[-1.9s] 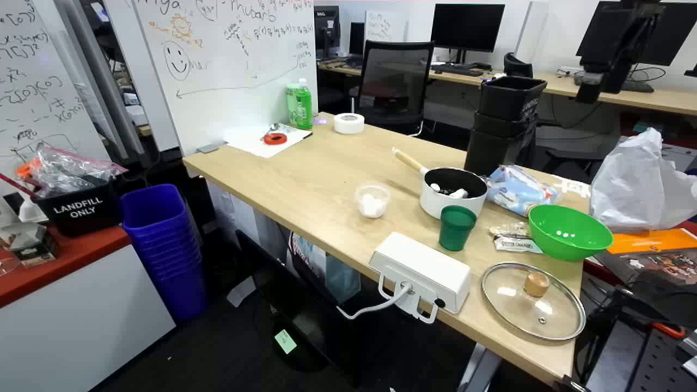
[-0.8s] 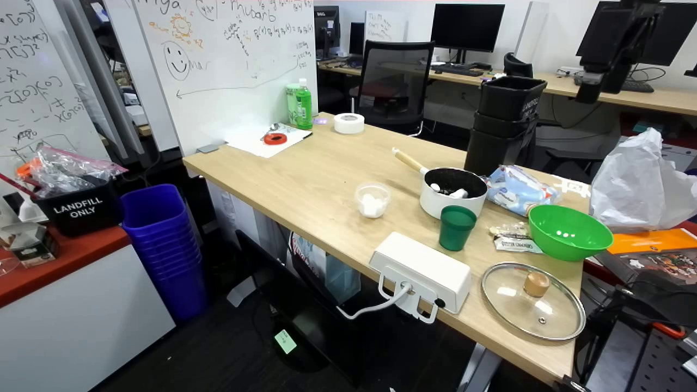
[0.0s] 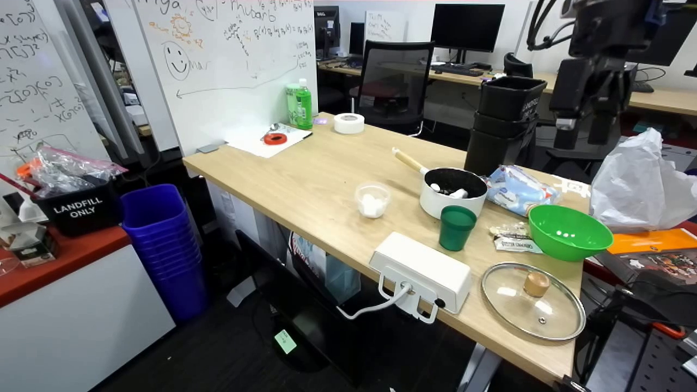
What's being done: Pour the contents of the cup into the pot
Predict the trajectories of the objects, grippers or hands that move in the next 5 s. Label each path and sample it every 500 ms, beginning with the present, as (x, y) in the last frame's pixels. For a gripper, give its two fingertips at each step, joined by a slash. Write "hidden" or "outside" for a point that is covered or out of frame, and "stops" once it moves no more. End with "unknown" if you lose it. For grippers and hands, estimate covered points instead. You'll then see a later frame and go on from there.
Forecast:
gripper: (595, 145)/(566, 150) (601, 151)/(572, 158) (576, 167)/(540, 175) (524, 181)/(496, 196) (524, 180)/(496, 195) (500, 180)/(473, 195) (476, 193)/(456, 215) (475, 193)/(455, 215) (468, 205)/(450, 229) (464, 217)/(453, 241) (456, 218)/(446, 243)

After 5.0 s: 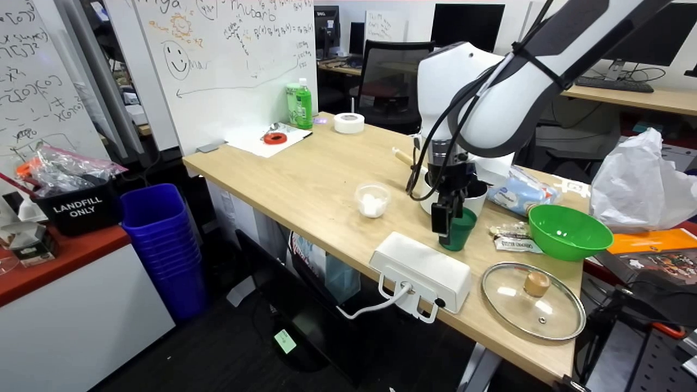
dark green plastic cup: (456, 228) (455, 228) (455, 228) (452, 228) (434, 205) (424, 190) (424, 184) (424, 175) (430, 160) (436, 160) (441, 157)
gripper: (456, 218)/(446, 243) (454, 222)/(445, 243) (451, 231)/(448, 239) (449, 232)/(449, 234) (427, 209)/(426, 210) (420, 178)/(419, 178) (420, 176)/(419, 176) (421, 171)/(420, 171) (428, 153)/(427, 153) (435, 153)/(434, 152) (437, 148)/(436, 147)

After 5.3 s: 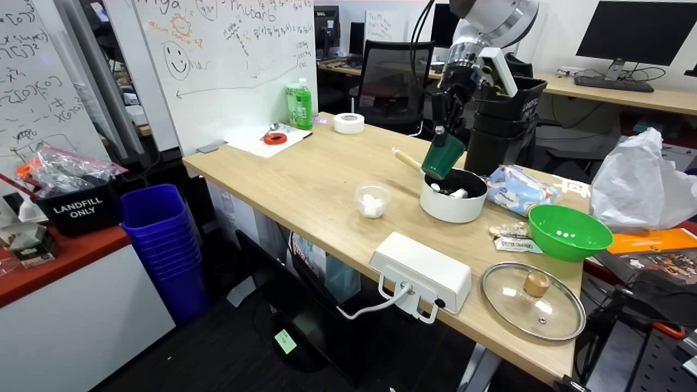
dark green plastic cup: (443, 156) (481, 164) (477, 170) (475, 168) (474, 164) (469, 160) (457, 157) (453, 156) (452, 156) (456, 153) (464, 151)
gripper: (440, 149)/(439, 148) (476, 156)/(475, 155) (474, 163)/(473, 162) (474, 158)/(473, 157) (469, 156)/(468, 155) (463, 152)/(462, 150) (451, 147)/(450, 145) (448, 146)/(447, 144) (446, 147)/(445, 145) (450, 145)/(449, 143) (459, 140)/(458, 138)

